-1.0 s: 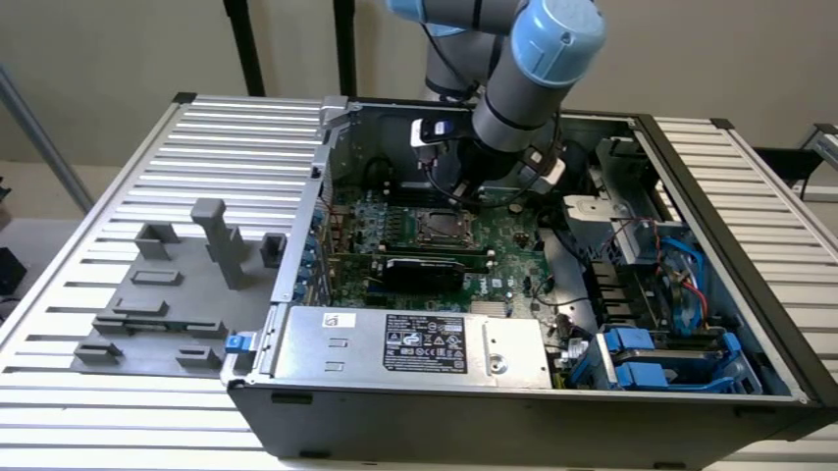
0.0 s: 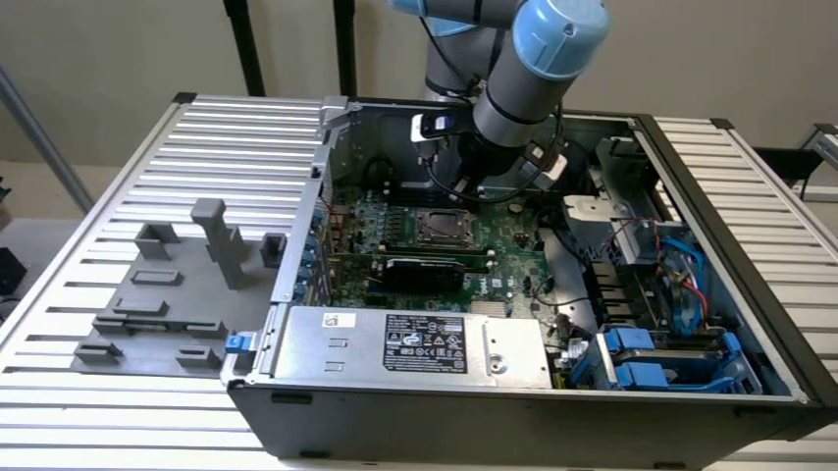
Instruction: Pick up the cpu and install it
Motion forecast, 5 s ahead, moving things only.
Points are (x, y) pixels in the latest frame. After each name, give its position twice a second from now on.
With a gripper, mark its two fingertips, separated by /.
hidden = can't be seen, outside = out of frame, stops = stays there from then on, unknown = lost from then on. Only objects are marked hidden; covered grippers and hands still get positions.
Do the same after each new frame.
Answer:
gripper: (454, 204)/(455, 204) (454, 204)/(455, 204) (454, 204)/(455, 204) (454, 204)/(454, 204) (456, 213)/(456, 212) (445, 218)/(445, 217) (436, 219)/(436, 218) (430, 220)/(430, 220) (429, 220)/(429, 219) (428, 221)/(429, 221) (423, 223)/(424, 223)

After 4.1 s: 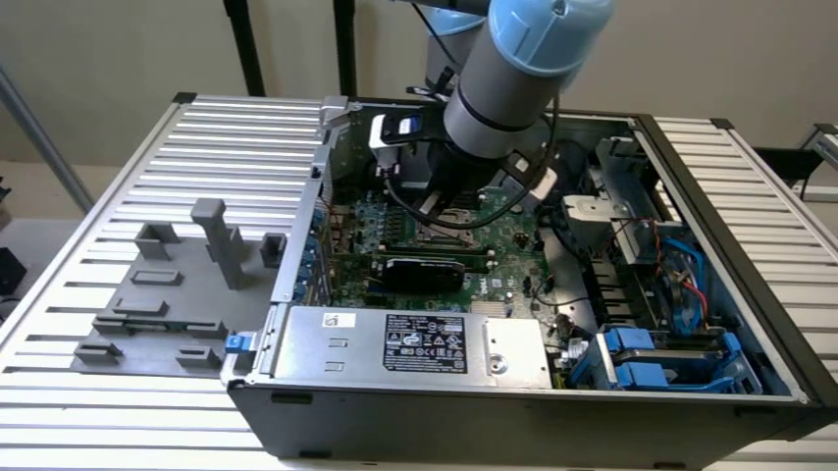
gripper: (429, 220)/(429, 219) (427, 221)/(428, 221) (422, 224)/(422, 224) (418, 228)/(418, 228) (416, 232)/(417, 232) (415, 237)/(415, 237) (413, 241)/(414, 241) stops

